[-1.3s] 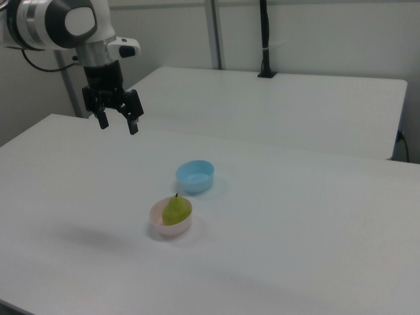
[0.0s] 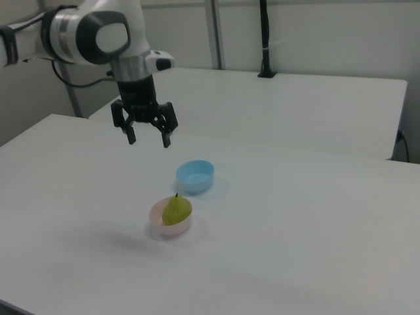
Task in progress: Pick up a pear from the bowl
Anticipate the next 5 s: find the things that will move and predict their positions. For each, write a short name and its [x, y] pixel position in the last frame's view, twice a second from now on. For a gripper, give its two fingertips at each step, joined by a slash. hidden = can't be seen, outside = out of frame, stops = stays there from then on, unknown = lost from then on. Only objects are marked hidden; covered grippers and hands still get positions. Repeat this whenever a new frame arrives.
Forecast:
green pear: [177, 212] [177, 212] [177, 212] [176, 212] [174, 213] [180, 209] [195, 200] [211, 200] [233, 220] [247, 234] [247, 234]
gripper: [167, 146]/[135, 143] [183, 180]/[152, 179] [189, 203]/[159, 202] [185, 212]/[161, 211] [185, 215]/[162, 214] [184, 211]/[164, 210] [186, 187]/[165, 185] [229, 205]/[206, 202] [256, 236]/[234, 232] [264, 229]/[232, 224] [214, 176]/[186, 172]

